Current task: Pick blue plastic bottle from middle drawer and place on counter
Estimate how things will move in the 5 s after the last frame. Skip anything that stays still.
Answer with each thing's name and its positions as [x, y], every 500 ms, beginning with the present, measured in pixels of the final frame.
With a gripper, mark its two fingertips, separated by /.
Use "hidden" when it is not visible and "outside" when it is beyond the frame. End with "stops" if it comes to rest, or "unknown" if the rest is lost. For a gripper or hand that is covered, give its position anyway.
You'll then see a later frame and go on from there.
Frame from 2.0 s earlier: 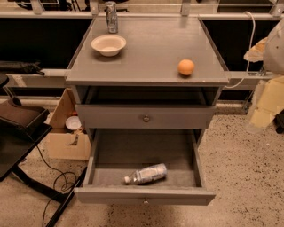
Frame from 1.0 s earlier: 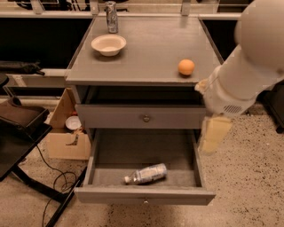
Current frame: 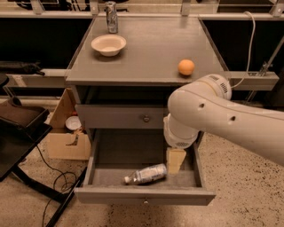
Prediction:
clear plastic bottle with blue label: [146, 174] [146, 174] [146, 174] [146, 174] [146, 174] [146, 174] [146, 174] [146, 174] [144, 173] [153, 160] [162, 147]
robot gripper with yellow fingers: [173, 172]/[165, 121] [170, 174]/[161, 124] [161, 180]/[149, 133] [155, 181]/[140, 141] [153, 182]/[138, 145] [153, 183]/[139, 149] [155, 184]/[143, 153] [152, 181]/[145, 161] [150, 177]/[146, 165] [160, 165]/[155, 150] [170, 152]/[164, 136]

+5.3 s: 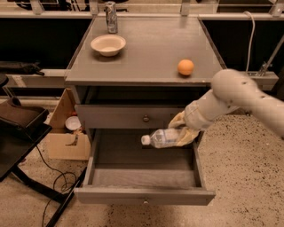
clear plastic bottle with blue label: [167, 138] [186, 109] [194, 95] [184, 76] [179, 51] [177, 22] [176, 7] [178, 10] [174, 11] [167, 12] [161, 13]
robot gripper with yellow fingers: [177, 144]/[170, 126] [195, 118]/[190, 97] [203, 106]/[198, 84] [191, 87]/[190, 63] [183, 61]/[186, 39] [175, 30]/[184, 13] [170, 16]/[182, 3] [172, 18]/[185, 8] [168, 19]/[182, 10] [162, 20]/[175, 11] [156, 21]/[170, 13]

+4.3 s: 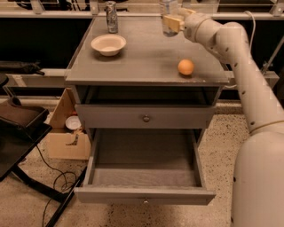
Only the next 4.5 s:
clear plastic bottle with blue label: [169, 11] [163, 13] [163, 18] [170, 20] [172, 22] [173, 26] [173, 27] [174, 26] stops
robot gripper with yellow fingers: [163, 19]/[177, 10] [158, 21]/[171, 13] [158, 25]/[171, 18] [164, 26]/[177, 20] [166, 29]/[180, 24] [166, 33]/[180, 28] [166, 34]/[181, 29] [166, 34]/[181, 29] [162, 35]/[189, 28] [158, 37]/[195, 27]

